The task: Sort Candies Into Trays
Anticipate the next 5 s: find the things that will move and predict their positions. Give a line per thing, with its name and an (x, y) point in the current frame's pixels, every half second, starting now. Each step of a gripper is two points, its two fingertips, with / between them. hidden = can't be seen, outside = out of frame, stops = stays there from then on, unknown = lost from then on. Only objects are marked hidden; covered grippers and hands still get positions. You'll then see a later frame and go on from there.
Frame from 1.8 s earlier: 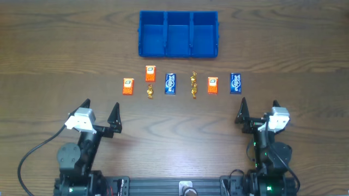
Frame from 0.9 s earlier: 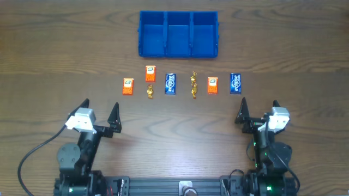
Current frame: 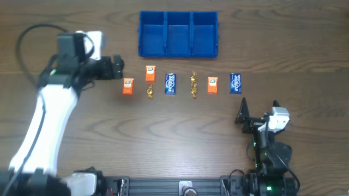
orange tic tac box: (128, 87) (128, 87) (128, 87) (128, 87) (126, 87) (129, 72) hidden hidden (154, 40) hidden hidden
robot's left gripper: (100, 56)/(127, 58) (120, 73)/(143, 76) (121, 79)/(143, 82) (120, 80)/(142, 83) (125, 81)/(136, 82) (129, 73)/(137, 74) outside (152, 20)/(161, 21) (145, 19)/(169, 20) (140, 22)/(168, 23) (143, 60)/(167, 61)

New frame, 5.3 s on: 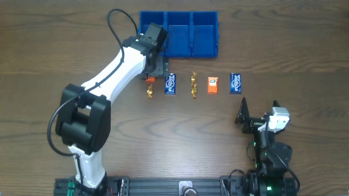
orange tic tac box: (151, 73) (151, 73) (151, 73) (151, 73) (152, 72) hidden hidden (156, 42) stops
robot's left gripper: (144, 67)/(167, 67) (144, 70)/(165, 69) (144, 71)/(163, 70) (150, 71)/(159, 71) (153, 67)/(161, 67) outside (150, 16)/(162, 16) (148, 18)/(170, 18) (200, 54)/(224, 57) (209, 76)/(231, 77) (210, 81)/(230, 82)

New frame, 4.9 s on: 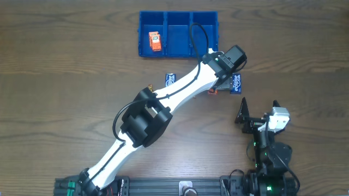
orange tic tac box: (213, 85) (213, 85) (213, 85) (213, 82) hidden (153, 31) (152, 33) (154, 42) (155, 44) stops
robot's left gripper: (210, 80)/(229, 81) (210, 82)/(228, 83) (214, 82)/(222, 82) (213, 73)/(222, 74) (150, 3)/(161, 1) (154, 22)/(163, 21) (153, 26)/(161, 26) (149, 25)/(166, 24) (142, 9)/(167, 7) outside (61, 72)/(98, 74)

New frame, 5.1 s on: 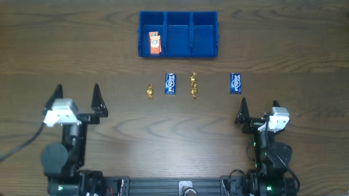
robot's left gripper: (65, 80)/(101, 83) (87, 91)/(118, 99) (93, 95)/(122, 104) stops
robot's right gripper: (246, 96)/(275, 99) (246, 96)/(275, 99) (246, 96)/(275, 99) (246, 96)/(275, 99) (244, 97)/(272, 99) (253, 66)/(287, 68) (230, 75)/(257, 76) (221, 80)/(245, 82) (226, 81)/(240, 83) (231, 82)/(239, 82) (197, 21)/(207, 20)

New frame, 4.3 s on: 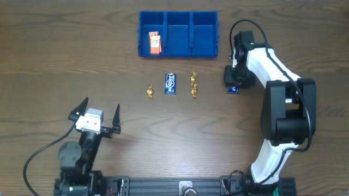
blue eclipse gum pack: (233, 83) hidden hidden hidden hidden hidden (182, 44) stops
robot's right gripper: (230, 82)/(238, 82) (219, 58)/(228, 58) (182, 6)/(192, 7) (177, 24)/(186, 24) (165, 22)/(191, 23) (165, 53)/(192, 51) (159, 72)/(184, 72) (162, 81)/(181, 82) (167, 80)/(173, 80) (166, 56)/(173, 56) (176, 12)/(185, 13)

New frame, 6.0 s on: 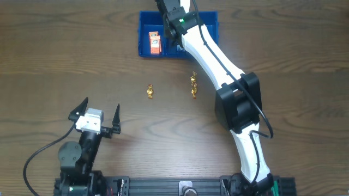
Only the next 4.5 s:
robot's right gripper: (175, 22)/(186, 22) (172, 26)/(194, 27) (150, 54)/(176, 51) (139, 87)/(161, 85) (142, 90)/(163, 89) (143, 86)/(159, 85) (145, 87)/(154, 87) (147, 87)/(151, 87) (171, 42)/(175, 43) (208, 12)/(213, 13)

